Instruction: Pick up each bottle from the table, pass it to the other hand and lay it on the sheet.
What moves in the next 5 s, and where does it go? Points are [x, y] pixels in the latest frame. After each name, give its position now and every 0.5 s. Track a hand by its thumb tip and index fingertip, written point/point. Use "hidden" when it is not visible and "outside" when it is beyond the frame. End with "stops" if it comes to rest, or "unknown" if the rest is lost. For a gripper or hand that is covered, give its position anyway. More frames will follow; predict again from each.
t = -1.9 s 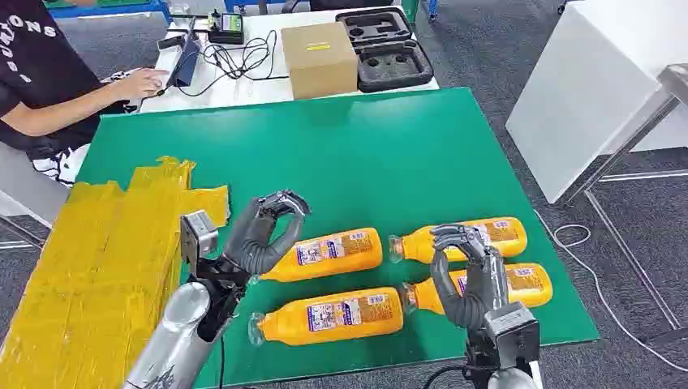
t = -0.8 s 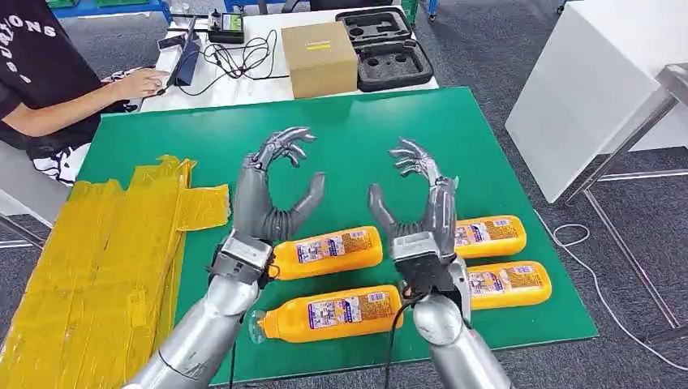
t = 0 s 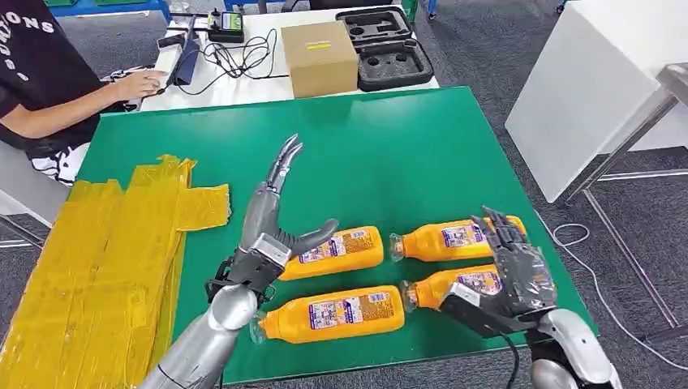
left robot hand: [335, 222]/[298, 135] [335, 227]/[300, 143] [332, 226]/[299, 142] [331, 225]/[297, 141] [333, 227]/[301, 144] [335, 228]/[302, 147] [335, 230]/[302, 150] [336, 232]/[303, 154] [337, 232]/[304, 155] stops
right robot hand: [449, 290]/[471, 217] [505, 292]/[523, 225] [514, 314]/[529, 248] [505, 320]/[519, 257] [498, 322]/[511, 262] [492, 324]/[504, 268] [490, 319]/[503, 266] [488, 311]/[502, 257] [486, 301]/[501, 250] [487, 302]/[501, 250] [489, 304]/[502, 259]
human hand on the left: [152, 73]/[167, 74] [152, 73]/[167, 74] [151, 74]/[166, 75] [152, 75]/[167, 80] [133, 74]/[145, 81] [124, 72]/[138, 78] [124, 72]/[145, 81] [127, 75]/[148, 86] [129, 77]/[148, 87] [129, 75]/[149, 88] [138, 81]/[151, 89]
human hand on the right: outside outside outside [158, 46]/[171, 35] [143, 45]/[152, 34] [130, 59]/[142, 53] [130, 70]/[145, 68] [129, 74]/[141, 71] [80, 116]/[73, 133] [52, 120]/[32, 140] [54, 120]/[34, 141]

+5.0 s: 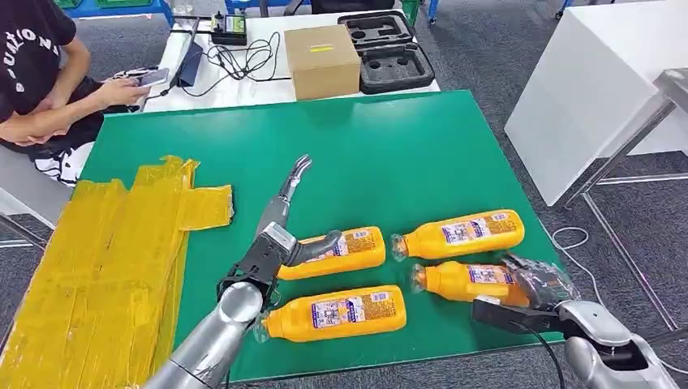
orange detergent bottle: [486, 284] [486, 287] [479, 283] [447, 261] [464, 219] [431, 213] [399, 217] [379, 224] [375, 228] stops
left robot hand: [340, 233]/[308, 156] [341, 233]/[308, 157] [341, 234]/[309, 157] [342, 236]/[310, 159] [345, 245]/[316, 165] [377, 260]/[368, 180] [391, 258]/[392, 174] [393, 251]/[396, 162] stops
right robot hand: [489, 304]/[502, 259] [489, 308]/[505, 267] [485, 306]/[496, 263] [460, 290]/[462, 243] [450, 251]/[479, 204] [417, 245]/[450, 199] [392, 256]/[422, 202] [372, 269]/[401, 211] [357, 272]/[393, 224] [349, 276]/[389, 232] [350, 276]/[389, 232]
human hand on the left: [138, 81]/[151, 89] [138, 75]/[151, 90] [139, 80]/[149, 88] [136, 74]/[141, 91] [117, 69]/[148, 83] [121, 71]/[149, 84] [126, 73]/[149, 85] [132, 75]/[149, 88] [135, 78]/[148, 91] stops

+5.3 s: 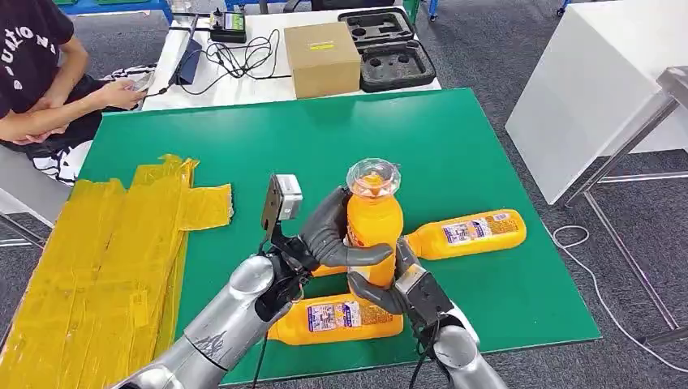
orange detergent bottle: [373, 232] [372, 232] [370, 233] [318, 206] [230, 163] [173, 151] [158, 169] [154, 201] [152, 214] [157, 216] [163, 219]
left robot hand: [392, 248]/[398, 172] [391, 247]/[399, 198] [389, 249]/[395, 200] [344, 220]/[330, 171] [261, 178]/[247, 129] [211, 173]/[203, 109] [198, 194]/[201, 132] [193, 218]/[199, 171] [192, 229]/[196, 186] [198, 234]/[200, 189] [208, 234]/[213, 188]
right robot hand: [350, 276]/[389, 232] [351, 276]/[391, 232] [351, 279]/[391, 232] [394, 283]/[430, 205] [434, 286]/[469, 199] [452, 289]/[488, 202] [457, 290]/[495, 204] [456, 286]/[496, 203] [455, 280]/[494, 200] [454, 272]/[492, 198] [452, 267]/[490, 196]
human hand on the left: [134, 82]/[146, 93] [135, 81]/[146, 93] [139, 81]/[146, 93] [140, 80]/[145, 94] [136, 80]/[144, 95] [131, 81]/[143, 96] [126, 89]/[140, 101] [120, 90]/[131, 102] [116, 79]/[125, 91] [116, 64]/[124, 73] [120, 67]/[129, 74]
human hand on the right: [54, 120]/[34, 141] [54, 120]/[34, 141] [54, 120]/[34, 141] [54, 120]/[34, 141] [54, 120]/[34, 141] [52, 119]/[33, 138] [50, 116]/[30, 134] [56, 111]/[38, 126] [92, 96]/[87, 105] [144, 73]/[157, 75] [148, 75]/[163, 78]

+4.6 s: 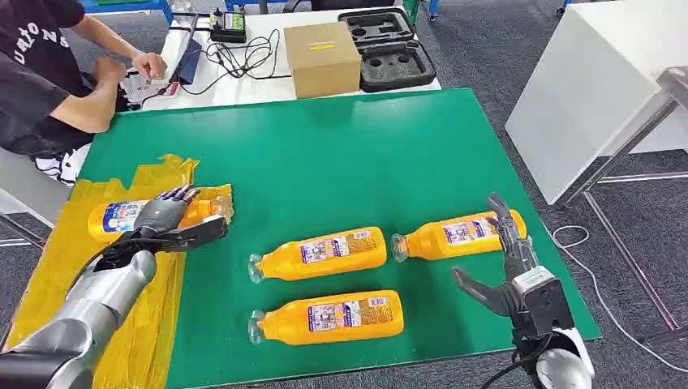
orange detergent bottle: [462, 234] [462, 234] [462, 234] [462, 234] [462, 234] [462, 234] [462, 234] [464, 235] [469, 239] [479, 248] [477, 245]
left robot hand: [198, 234]/[200, 189] [211, 234]/[216, 188] [220, 211]/[222, 158] [251, 216]/[240, 147] [270, 225]/[247, 147] [270, 223]/[244, 145] [271, 219]/[243, 141] [272, 218]/[245, 140] [273, 218]/[247, 141] [274, 220]/[251, 145] [275, 220]/[249, 146]
right robot hand: [453, 270]/[491, 196] [451, 267]/[489, 196] [453, 265]/[496, 197] [476, 268]/[510, 196] [497, 251]/[512, 189] [492, 232]/[496, 181] [481, 246]/[472, 194] [479, 261]/[466, 208] [487, 268]/[474, 214] [498, 273]/[490, 221] [495, 271]/[498, 226]
human hand on the left: [116, 62]/[125, 71] [122, 68]/[130, 75] [125, 72]/[134, 78] [127, 74]/[135, 78] [128, 74]/[137, 78] [130, 73]/[139, 78] [130, 73]/[139, 78] [129, 75]/[138, 79] [129, 75]/[138, 80] [133, 73]/[143, 80] [146, 75]/[157, 93]

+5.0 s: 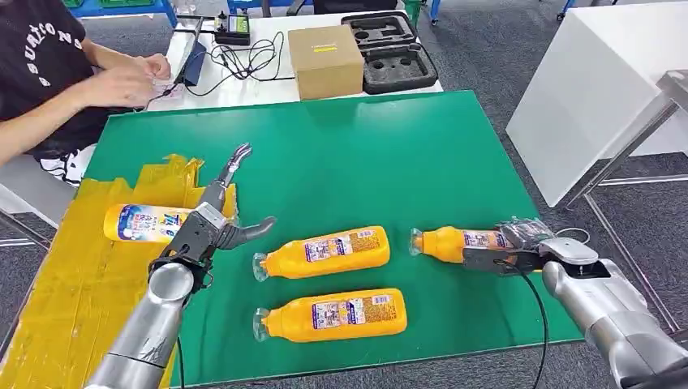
orange detergent bottle: [166, 226] [170, 221] [179, 122] [196, 58] [213, 55] stops
orange detergent bottle: [477, 245] [439, 241] [457, 206] [460, 193] [418, 216] [394, 222] [372, 214] [357, 215] [338, 211] [327, 219] [325, 221]
left robot hand: [275, 220]/[249, 146] [278, 227]/[257, 149] [292, 229]/[277, 149] [313, 240]/[311, 155] [353, 262]/[370, 171] [369, 269]/[387, 177] [365, 259]/[368, 177] [361, 259]/[358, 179] [355, 253]/[348, 178] [347, 250]/[342, 185] [345, 252]/[346, 196]
right robot hand: [495, 271]/[498, 226] [449, 273]/[456, 226] [449, 243]/[479, 204] [435, 232]/[484, 199] [394, 255]/[443, 221] [371, 264]/[415, 228] [355, 242]/[400, 211] [337, 246]/[385, 211] [316, 261]/[361, 217] [305, 269]/[348, 228] [304, 269]/[348, 225]
human hand on the left: [146, 75]/[157, 93] [131, 193]/[125, 231] [163, 126]/[182, 147] [203, 84]/[226, 96] [225, 84]/[238, 95] [110, 15]/[103, 9] [88, 52]/[80, 60] [112, 67]/[114, 76] [127, 76]/[135, 85] stops

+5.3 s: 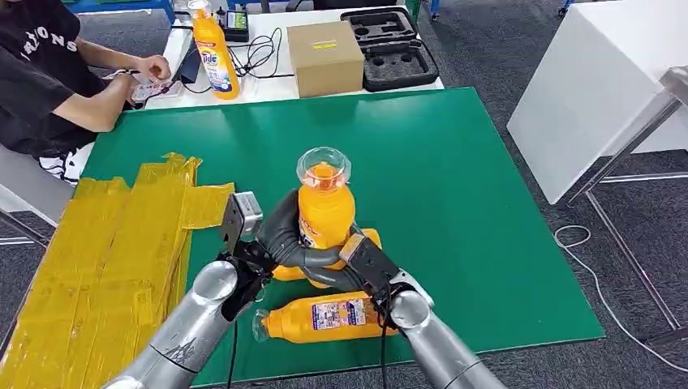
orange detergent bottle: [325, 222] [311, 212] [270, 183] [229, 173] [204, 194] [178, 214] [171, 226] [191, 225] [211, 225] [238, 218] [231, 236]
left robot hand: [343, 253]/[348, 202] [333, 241]/[331, 191] [291, 208]/[284, 156] [245, 196]/[250, 141] [217, 218]/[231, 167] [189, 239]/[212, 193] [176, 252]/[203, 206] [186, 250]/[212, 199] [196, 248]/[220, 192] [263, 241]/[279, 170] [270, 188]/[251, 112]
right robot hand: [303, 269]/[348, 224] [318, 270]/[355, 202] [346, 271]/[371, 185] [361, 280]/[392, 194] [365, 276]/[395, 191] [369, 271]/[398, 189] [370, 270]/[399, 189] [367, 272]/[397, 193] [364, 275]/[394, 197] [367, 273]/[396, 194] [371, 269]/[402, 194]

